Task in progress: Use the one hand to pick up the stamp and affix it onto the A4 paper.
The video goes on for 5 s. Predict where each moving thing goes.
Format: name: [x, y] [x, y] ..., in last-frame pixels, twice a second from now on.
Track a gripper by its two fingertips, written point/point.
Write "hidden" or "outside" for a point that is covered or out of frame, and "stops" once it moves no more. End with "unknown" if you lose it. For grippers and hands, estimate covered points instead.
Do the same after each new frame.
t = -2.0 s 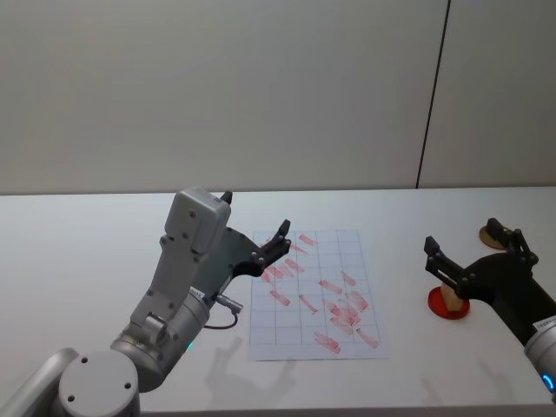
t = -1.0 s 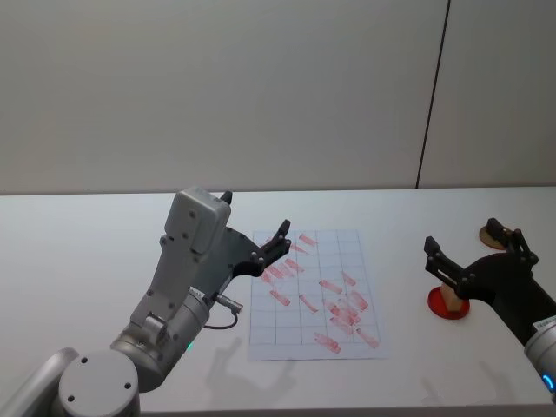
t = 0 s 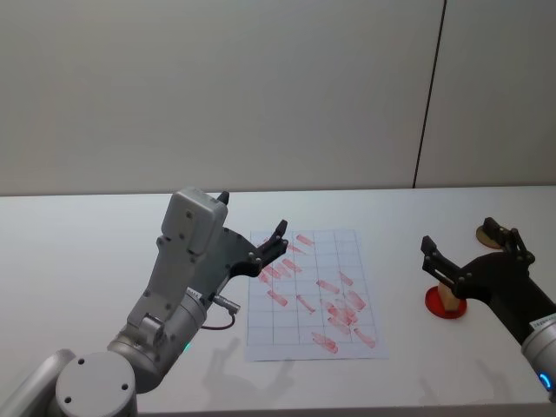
right gripper: [426, 238]/[488, 220] [427, 245]/[489, 229] [433, 250]/[494, 239] [436, 259]/[495, 251] [435, 270]/[493, 264] [433, 278]/[485, 275] [428, 284]/[472, 281] [433, 288]/[464, 285] [440, 292]/[457, 288] [441, 295]/[458, 291] [435, 288]/[452, 285]

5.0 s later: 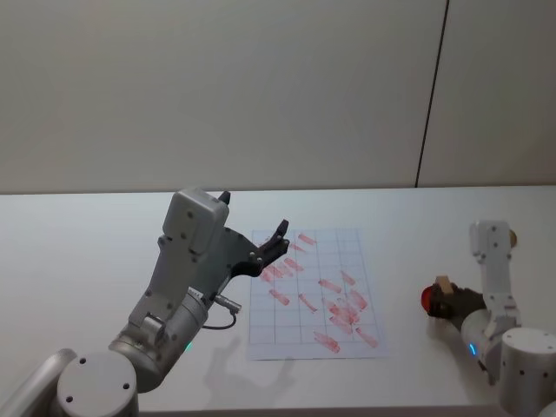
wooden stamp: [444, 292] [436, 255] [406, 264] [375, 274] [356, 281] [355, 283] [355, 286] [354, 284] [350, 242] [381, 251] [413, 259]
right gripper: [435, 288]/[452, 285] [427, 248]/[444, 246] [397, 259]/[414, 255] [367, 269]/[383, 265] [348, 276]/[364, 271] [347, 278]/[363, 273] [347, 281]/[363, 276] [346, 280]/[361, 275] [341, 236]/[357, 232] [373, 245]/[389, 241] [405, 254]/[421, 250]

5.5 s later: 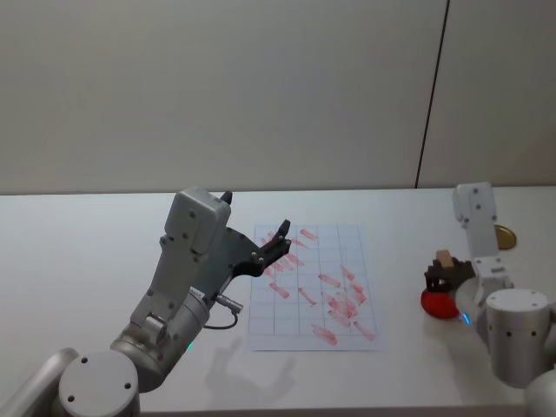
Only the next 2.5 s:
wooden stamp: [444, 268] [443, 279] [442, 291] stops
right gripper: [436, 262]/[453, 260] [433, 272]/[453, 270] [431, 282]/[453, 279] [427, 269]/[460, 264] [423, 250]/[469, 242] [420, 235]/[476, 225]

